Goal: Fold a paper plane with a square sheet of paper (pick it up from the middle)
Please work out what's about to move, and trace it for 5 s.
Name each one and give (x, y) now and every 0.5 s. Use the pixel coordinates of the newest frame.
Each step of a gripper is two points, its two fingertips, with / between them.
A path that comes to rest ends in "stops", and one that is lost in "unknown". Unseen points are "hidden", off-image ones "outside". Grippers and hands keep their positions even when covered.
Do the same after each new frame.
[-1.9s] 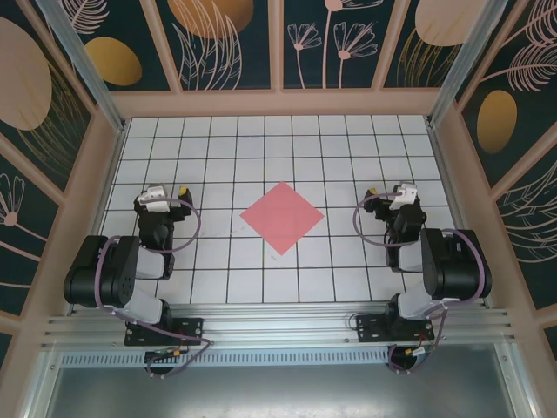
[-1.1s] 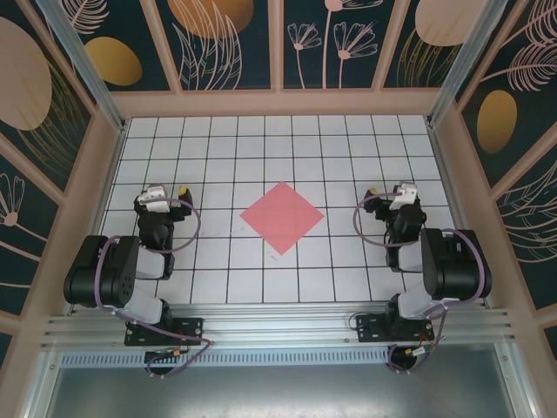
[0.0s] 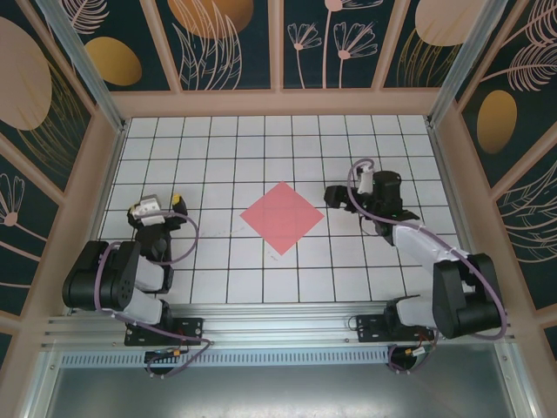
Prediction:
pink square paper sheet: (282, 217) (282, 217) (281, 217) (276, 211) (274, 206) (275, 207) (278, 219) (281, 230) stops
robot's left gripper: (143, 201)/(174, 195) (129, 185)/(160, 174) (156, 197)/(179, 184) (170, 206)/(190, 193) (176, 207)/(196, 195) (184, 209)/(204, 199) (190, 210)/(208, 200) (195, 208)/(213, 200) (188, 206)/(207, 197) (184, 207)/(204, 197) (185, 210)/(206, 200)
robot's right gripper: (328, 190)/(350, 193) (284, 207)/(305, 205) (255, 226)/(272, 222) (245, 230)/(262, 225) (245, 208)/(264, 205) (271, 197)/(290, 196) (281, 215)/(300, 215) (281, 226)/(301, 225) (270, 216)/(292, 212) (266, 217)/(288, 214) (266, 229)/(291, 226)

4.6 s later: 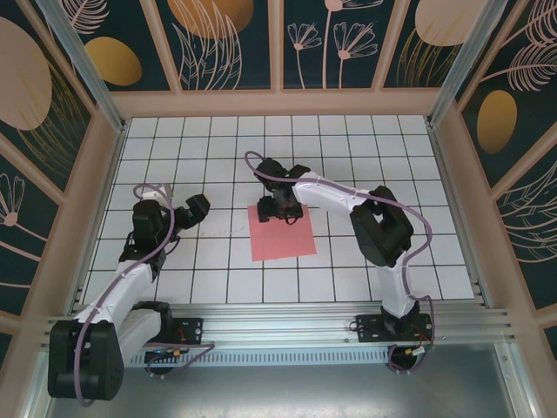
pink square paper sheet: (281, 230) (281, 230) (282, 230) (282, 229) (280, 226) (289, 221) (298, 216) (305, 213) (302, 215) (286, 217) (292, 219)
robot's left gripper: (184, 208)/(205, 198) (186, 211)/(206, 201) (186, 212)/(207, 202) (188, 212)/(208, 202) (189, 211)/(209, 201) (193, 209)/(212, 199) (204, 206)/(222, 197) (216, 205)/(233, 198) (220, 202)/(236, 196) (224, 202)/(239, 197) (241, 205)/(254, 201)
robot's right gripper: (267, 218)/(289, 215) (266, 229)/(291, 227) (268, 234)/(293, 231) (273, 232)/(291, 230) (276, 224)/(285, 223) (279, 206)/(288, 208) (297, 216)/(306, 220) (308, 215)/(321, 220) (297, 217)/(306, 220) (287, 218)/(298, 223) (296, 221)/(312, 227)

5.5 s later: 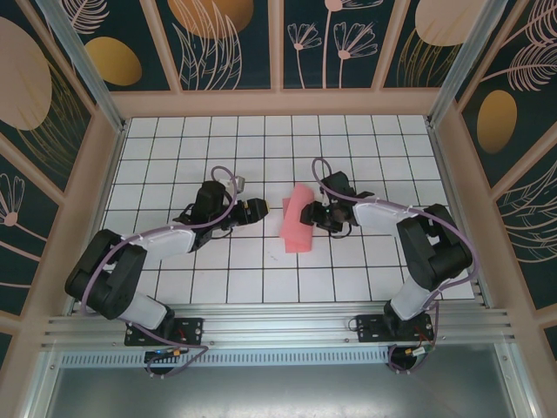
robot's left gripper: (255, 209)/(268, 207) (256, 208)/(268, 205) (262, 207)/(273, 204) (268, 208)/(277, 205) (272, 208)/(281, 206) (274, 208)/(281, 206) (281, 210)/(286, 209) (285, 219)/(289, 218) (287, 223)/(291, 222) (287, 223)/(291, 222) (283, 210)/(291, 207)
robot's right gripper: (304, 220)/(318, 225) (310, 224)/(320, 228) (303, 221)/(315, 225) (302, 224)/(313, 226) (304, 225)/(315, 226) (304, 225)/(315, 226) (303, 225)/(315, 226) (303, 225)/(314, 226) (302, 224)/(314, 225) (303, 212)/(313, 214) (306, 222)/(313, 225)

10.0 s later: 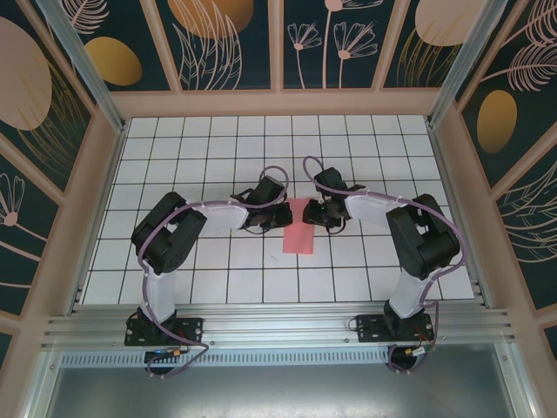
robot's right gripper: (307, 219)/(317, 221) (307, 218)/(319, 220) (310, 211)/(314, 213) (310, 219)/(313, 220) (311, 220)/(315, 222) (308, 233)/(312, 234) (305, 229)/(309, 230) (304, 240)/(307, 241) (304, 245)/(308, 246) (302, 247)/(305, 249) (303, 250)/(306, 252)

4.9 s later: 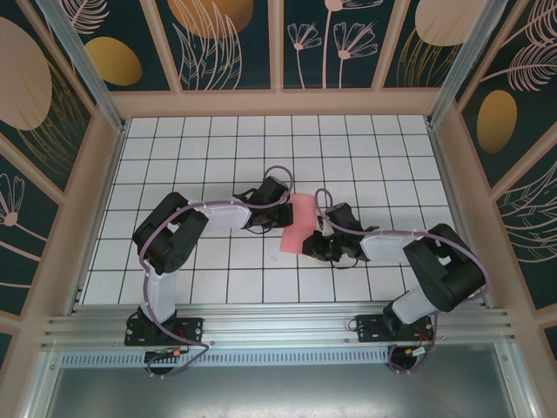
robot's right gripper: (303, 251)/(306, 252) (304, 249)/(308, 251) (312, 233)/(315, 234) (312, 230)/(315, 232) (311, 209)/(314, 211) (312, 215)/(315, 217) (310, 207)/(313, 209) (310, 201)/(313, 203) (312, 202)/(315, 204) (312, 196)/(316, 197) (312, 196)/(316, 197)

